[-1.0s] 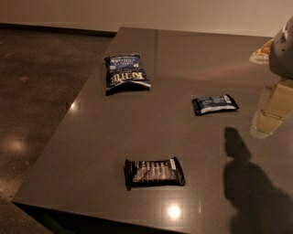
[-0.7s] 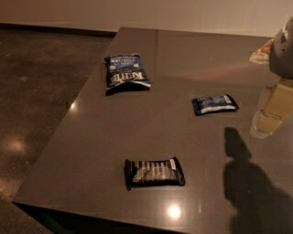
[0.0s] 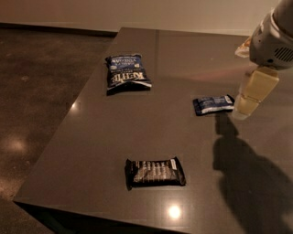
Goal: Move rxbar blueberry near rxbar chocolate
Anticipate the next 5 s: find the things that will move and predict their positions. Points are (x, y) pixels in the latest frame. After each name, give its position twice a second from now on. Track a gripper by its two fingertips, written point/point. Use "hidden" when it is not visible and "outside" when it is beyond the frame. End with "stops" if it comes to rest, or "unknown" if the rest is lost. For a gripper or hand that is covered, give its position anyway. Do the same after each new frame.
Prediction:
blue blueberry rxbar: (215, 105) (215, 105) (215, 105) (215, 105) (215, 105) (216, 107) (216, 106) (215, 105) (216, 112) (208, 125) (195, 137)
robot gripper: (238, 117)/(237, 53) (231, 111)/(230, 56) (226, 113)/(223, 64) (223, 119)/(217, 75) (219, 120)/(212, 86) (216, 118)/(210, 97) (215, 113)/(210, 96) (214, 113)/(209, 95) (216, 121)/(207, 100) (210, 135)/(199, 112) (197, 148)/(186, 124)

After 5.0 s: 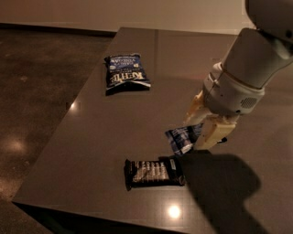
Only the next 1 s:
blue blueberry rxbar: (195, 137) (187, 144) (178, 152)
robot gripper: (197, 148)/(186, 124) (189, 156)/(177, 131) (180, 163)/(168, 138)

